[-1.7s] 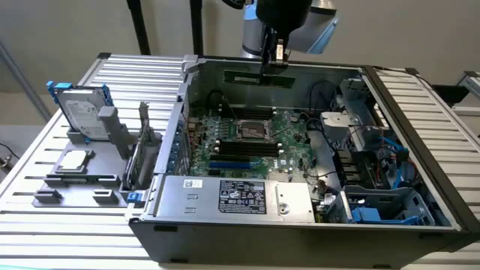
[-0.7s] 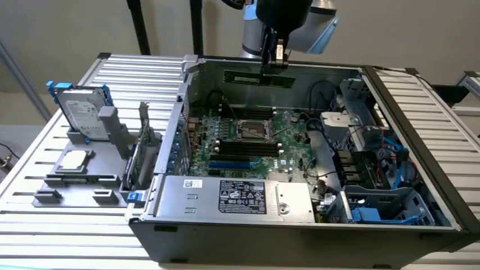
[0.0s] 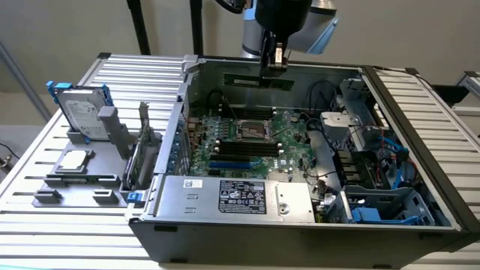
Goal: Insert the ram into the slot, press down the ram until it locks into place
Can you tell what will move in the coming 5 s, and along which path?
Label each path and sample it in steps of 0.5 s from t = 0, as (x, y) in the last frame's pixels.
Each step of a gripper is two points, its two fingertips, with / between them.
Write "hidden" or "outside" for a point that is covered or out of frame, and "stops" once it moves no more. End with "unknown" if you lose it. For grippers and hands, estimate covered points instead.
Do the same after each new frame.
green RAM stick: (259, 82) (258, 85) (257, 87) (255, 89) (255, 90) (255, 93) (255, 97) (255, 101) (254, 104) (254, 108) (253, 112)
gripper: (266, 77)/(266, 78) (264, 80)/(264, 81) (264, 82)/(264, 83) (262, 83)/(262, 84) (262, 84)/(262, 85) (262, 87)/(262, 88) (262, 90)/(262, 91) (261, 94)/(262, 95) (261, 98)/(261, 99) (261, 101)/(261, 102) (260, 103)/(260, 104)

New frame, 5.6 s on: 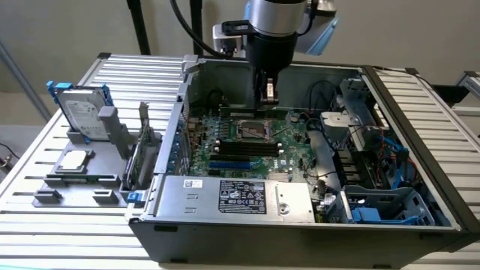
green RAM stick: (253, 115) (253, 118) (253, 121) (252, 125) (252, 128) (251, 132) (250, 136) (250, 139) (250, 141) stops
gripper: (260, 107)/(260, 108) (259, 110)/(259, 111) (258, 113)/(259, 114) (258, 116)/(258, 118) (257, 120)/(257, 121) (256, 123)/(257, 124) (256, 126)/(256, 127) (255, 129)/(255, 130) (255, 132)/(255, 133) stops

